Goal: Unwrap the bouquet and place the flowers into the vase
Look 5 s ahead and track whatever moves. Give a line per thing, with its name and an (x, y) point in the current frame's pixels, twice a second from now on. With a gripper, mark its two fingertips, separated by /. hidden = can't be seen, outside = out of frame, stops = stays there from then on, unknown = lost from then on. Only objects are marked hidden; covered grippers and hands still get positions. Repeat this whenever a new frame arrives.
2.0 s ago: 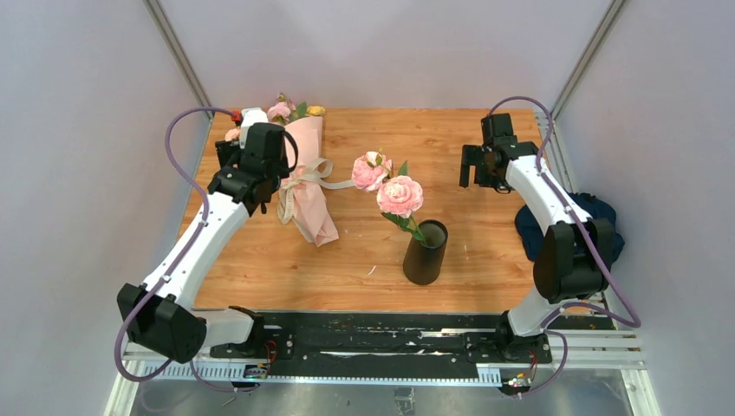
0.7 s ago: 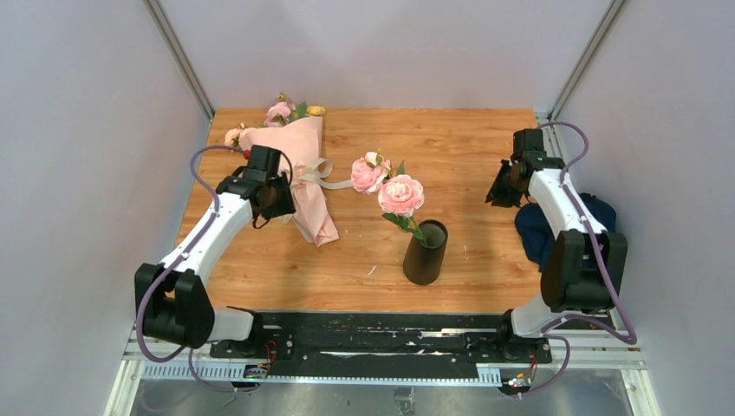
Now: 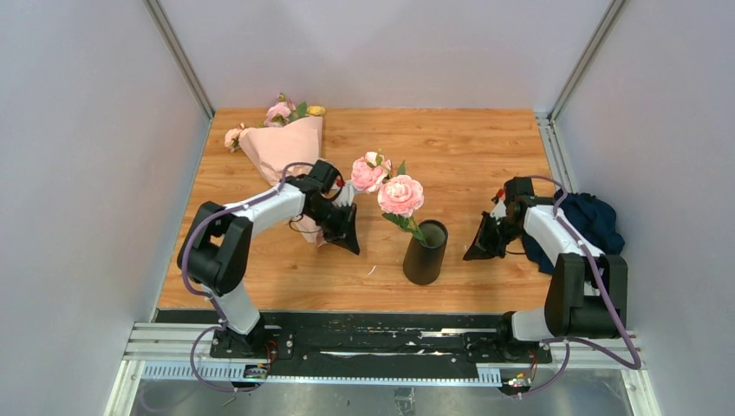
black vase: (425, 252) (425, 252) (429, 250) (433, 249) (436, 241) (436, 230) (435, 215) (435, 199) (436, 181) (437, 175) (438, 175)
pink peony stem: (392, 192) (392, 192) (399, 202) (407, 211) (408, 196) (406, 173) (406, 154) (408, 133) (411, 108) (412, 99) (413, 98)
robot's left gripper: (360, 252)/(360, 252) (375, 275)/(375, 275) (386, 278)/(386, 278) (412, 281)/(412, 281) (415, 278)/(415, 278) (415, 268)/(415, 268) (415, 257)/(415, 257) (420, 241)/(420, 241) (425, 224)/(425, 224) stops
robot's right gripper: (465, 258)/(465, 258) (455, 279)/(455, 279) (450, 282)/(450, 282) (443, 284)/(443, 284) (442, 281)/(442, 281) (441, 273)/(441, 273) (439, 260)/(439, 260) (437, 244)/(437, 244) (435, 228)/(435, 228) stops

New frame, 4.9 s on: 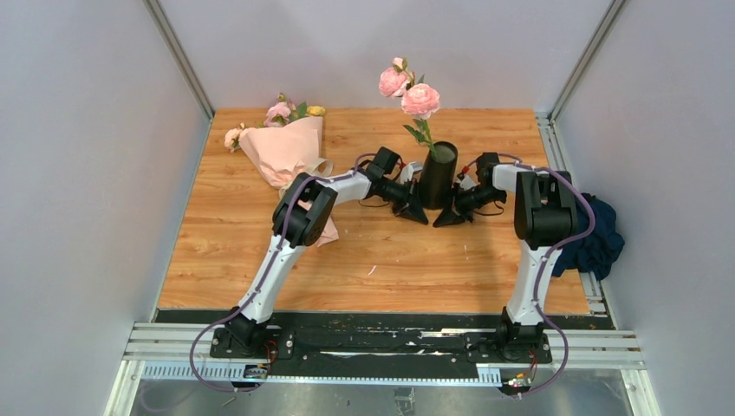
black vase: (438, 175) (438, 175) (440, 174) (448, 167) (453, 161) (456, 158) stops
pink peony stem: (413, 98) (413, 100) (417, 96) (433, 83) (442, 73) (445, 69) stops
robot's left gripper: (427, 224)/(427, 224) (429, 224)/(429, 224) (432, 218)/(432, 218) (437, 207)/(437, 207) (442, 197)/(442, 197) (445, 189)/(445, 189) (435, 200)/(435, 200) (415, 204)/(415, 204) (324, 182)/(353, 180) (267, 175)/(295, 164) (275, 179)/(289, 173)
robot's right gripper: (435, 226)/(435, 226) (444, 229)/(444, 229) (449, 226)/(449, 226) (452, 218)/(452, 218) (458, 216)/(458, 216) (461, 212)/(461, 212) (456, 212)/(456, 212) (462, 214)/(462, 214) (414, 203)/(438, 199) (350, 184)/(371, 174) (336, 210)/(354, 199)

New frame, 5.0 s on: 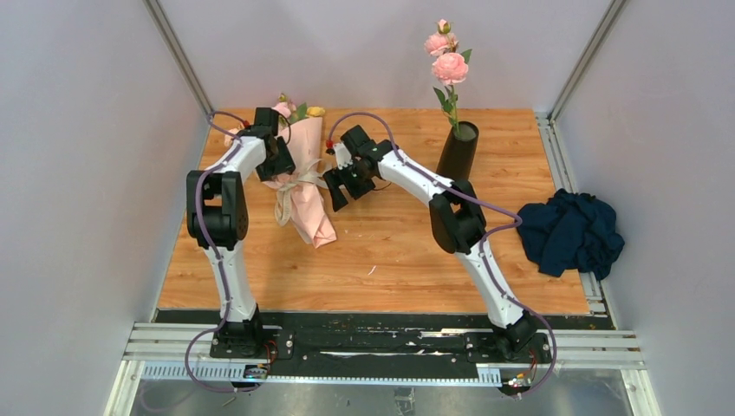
bouquet in pink paper: (293, 168) (317, 173) (339, 182) (339, 183) stops
cream ribbon: (301, 184) (317, 199) (328, 210) (332, 211) (336, 213) (338, 211) (340, 209) (342, 207) stops
robot's left gripper: (274, 179)/(289, 173) (319, 182)/(320, 182) (315, 196)/(342, 191) (298, 198)/(328, 195) (280, 214)/(311, 209) (273, 220)/(304, 217) (273, 220)/(303, 221) (285, 225)/(310, 227) (294, 221)/(317, 223) (295, 198)/(318, 200) (311, 197)/(311, 197)
robot's right gripper: (336, 210)/(354, 199) (351, 222)/(353, 220) (355, 240)/(365, 231) (366, 218)/(381, 206) (368, 217)/(380, 206) (381, 205)/(381, 205) (383, 207)/(383, 207) (387, 206)/(387, 206) stops

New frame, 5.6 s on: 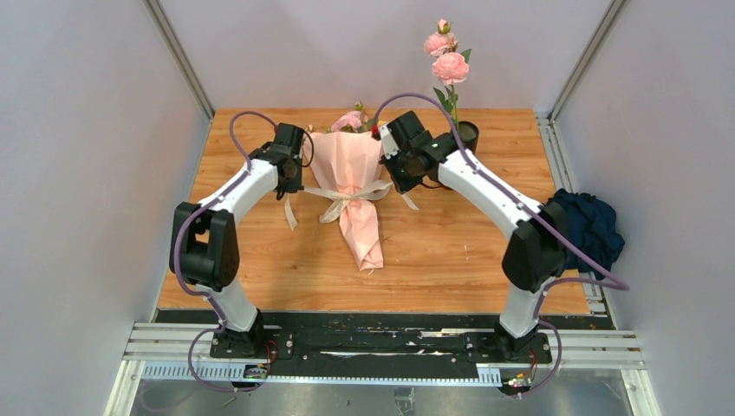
robot's left gripper: (290, 190)/(290, 190) (251, 184)/(251, 184) (208, 180)/(208, 180) (186, 184)/(186, 184) (261, 169)/(288, 160) (304, 163)/(332, 156) (305, 172)/(333, 167) (304, 173)/(333, 169) (302, 179)/(330, 175) (301, 179)/(330, 176) (303, 184)/(331, 181)
robot's right gripper: (399, 188)/(399, 188) (425, 168)/(425, 168) (463, 151)/(463, 151) (482, 139)/(482, 139) (411, 178)/(438, 163) (382, 208)/(394, 201) (359, 216)/(366, 212) (347, 195)/(354, 189) (343, 208)/(351, 201) (347, 204)/(347, 204) (352, 189)/(352, 189)

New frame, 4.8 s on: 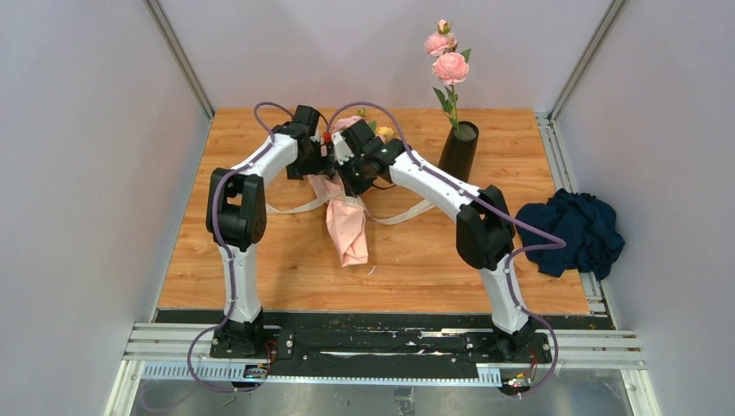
robot's right gripper: (347, 195)/(347, 195) (355, 194)/(355, 194) (352, 211)/(355, 208) (351, 204)/(351, 204) (350, 191)/(350, 191) (344, 203)/(355, 195) (347, 206)/(350, 203) (347, 205)/(351, 202) (349, 206)/(349, 206) (350, 191)/(350, 191) (371, 160)/(372, 160)

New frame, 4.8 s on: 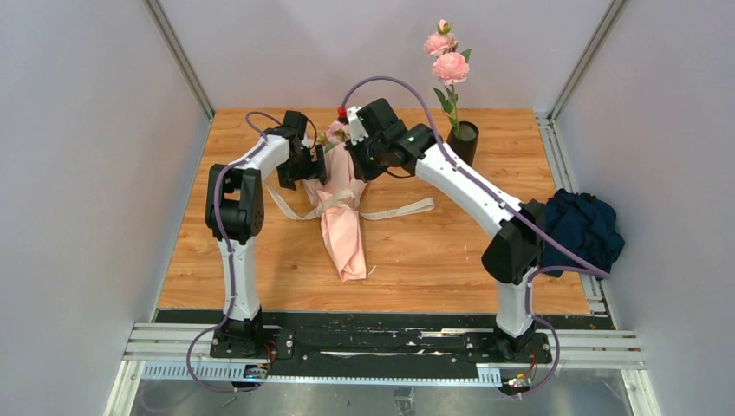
cream ribbon: (343, 203) (343, 203) (343, 208) (343, 208) (343, 208) (344, 204) (400, 166) (436, 192) (447, 230) (446, 237) (446, 238)
robot's left gripper: (295, 189)/(322, 183) (296, 189)/(322, 183) (296, 189)/(323, 182) (297, 189)/(324, 182) (297, 189)/(324, 182) (297, 189)/(324, 182) (301, 186)/(327, 177) (292, 184)/(318, 174) (291, 175)/(318, 164) (289, 165)/(316, 153) (289, 172)/(316, 160)
robot's right gripper: (358, 175)/(358, 175) (345, 181)/(364, 169) (346, 199)/(364, 187) (337, 188)/(355, 174) (334, 214)/(349, 202) (346, 200)/(346, 200) (443, 102)/(443, 102) (535, 91)/(535, 91) (447, 177)/(447, 177) (418, 238)/(442, 229) (424, 255)/(449, 247)

